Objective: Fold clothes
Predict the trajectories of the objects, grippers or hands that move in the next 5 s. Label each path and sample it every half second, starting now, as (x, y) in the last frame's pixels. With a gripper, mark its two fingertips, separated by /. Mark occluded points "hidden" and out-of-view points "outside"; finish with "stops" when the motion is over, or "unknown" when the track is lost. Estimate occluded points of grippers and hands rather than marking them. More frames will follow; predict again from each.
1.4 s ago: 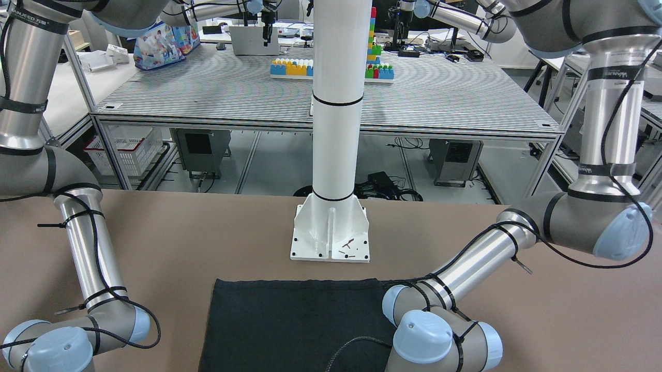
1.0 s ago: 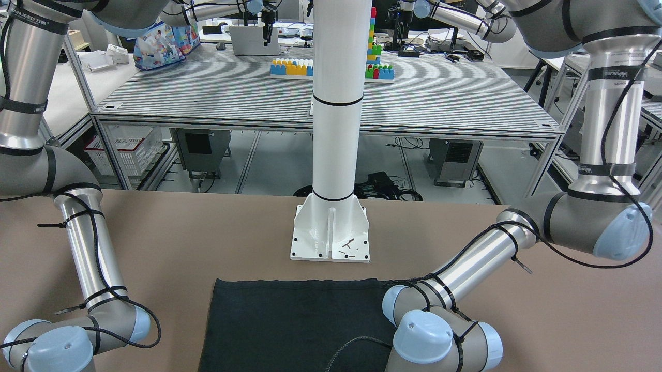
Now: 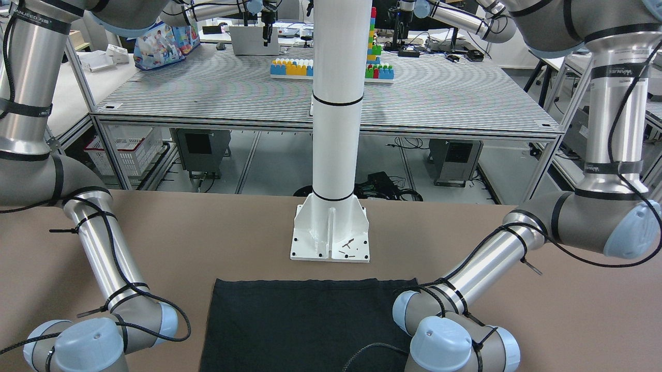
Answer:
left gripper: outside outside outside outside outside outside (250, 357)/(295, 358) (242, 324)/(280, 325) (235, 291)/(265, 292) (231, 279)/(259, 280) (231, 278)/(258, 279)
right gripper: outside outside outside outside outside outside (411, 347)/(444, 360) (403, 319)/(433, 327) (395, 290)/(421, 294) (396, 279)/(417, 282) (403, 280)/(416, 283)

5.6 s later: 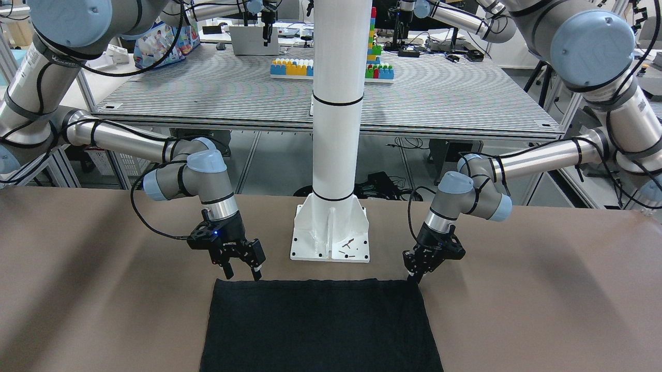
left gripper: (230, 278)/(258, 279) (229, 278)/(257, 279) (228, 278)/(257, 279) (221, 277)/(249, 279) (211, 276)/(236, 278) (201, 275)/(223, 277) (206, 277)/(221, 279) (213, 281)/(219, 281) stops

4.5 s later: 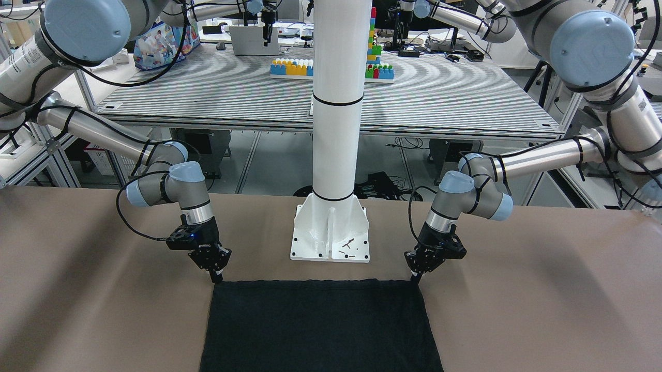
black T-shirt: (321, 328) (325, 325) (330, 323) (334, 319) (337, 313) (336, 313) (334, 315) (332, 318) (331, 333) (331, 345) (331, 348)
left gripper: (215, 282)/(219, 282) (218, 282)/(222, 282) (220, 282)/(224, 281) (224, 278)/(228, 277) (236, 244)/(240, 242) (242, 238)/(246, 236) (244, 245)/(248, 243) (244, 254)/(248, 252) (208, 303)/(213, 300) (178, 343)/(184, 341) outside
right gripper: (413, 281)/(417, 282) (421, 274)/(425, 275) (429, 267)/(433, 268) (435, 257)/(439, 259) (428, 233)/(431, 236) (427, 234)/(430, 237) (429, 245)/(433, 247) (433, 259)/(437, 261) (453, 307)/(458, 309) (470, 347)/(476, 350) outside

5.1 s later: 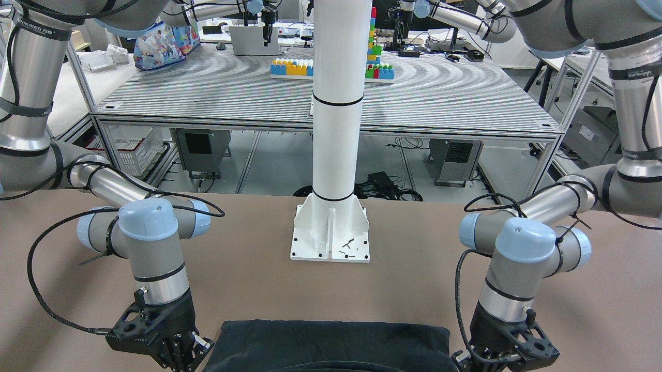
black T-shirt: (331, 348) (334, 350) (337, 352) (340, 353) stops

